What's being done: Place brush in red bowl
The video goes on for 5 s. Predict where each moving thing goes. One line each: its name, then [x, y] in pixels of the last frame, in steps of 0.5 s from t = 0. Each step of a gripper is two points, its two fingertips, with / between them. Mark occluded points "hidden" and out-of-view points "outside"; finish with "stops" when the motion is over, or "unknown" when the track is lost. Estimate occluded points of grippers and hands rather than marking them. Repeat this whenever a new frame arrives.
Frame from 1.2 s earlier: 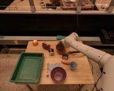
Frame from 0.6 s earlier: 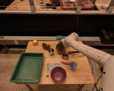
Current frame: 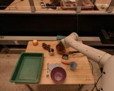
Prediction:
black-handled brush: [70, 54] [70, 54] [70, 54] [70, 54] [70, 54] [70, 54] [70, 54] [70, 54] [71, 54] [74, 52] [74, 47]
robot's right gripper: [66, 50]/[61, 40] [66, 50]/[61, 40] [66, 50]/[61, 40] [71, 49]/[67, 40] [73, 52]/[68, 43] [72, 54]/[68, 45] [72, 56]/[69, 47] [70, 55]/[68, 51] [69, 53]/[68, 53] [74, 49]/[74, 49] [74, 45]/[74, 45]

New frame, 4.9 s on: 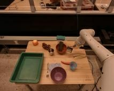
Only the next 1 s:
black-handled brush: [75, 47] [70, 45] [68, 44]
robot's right gripper: [75, 46]/[75, 45] [70, 43]/[70, 42] [67, 42]/[67, 41]

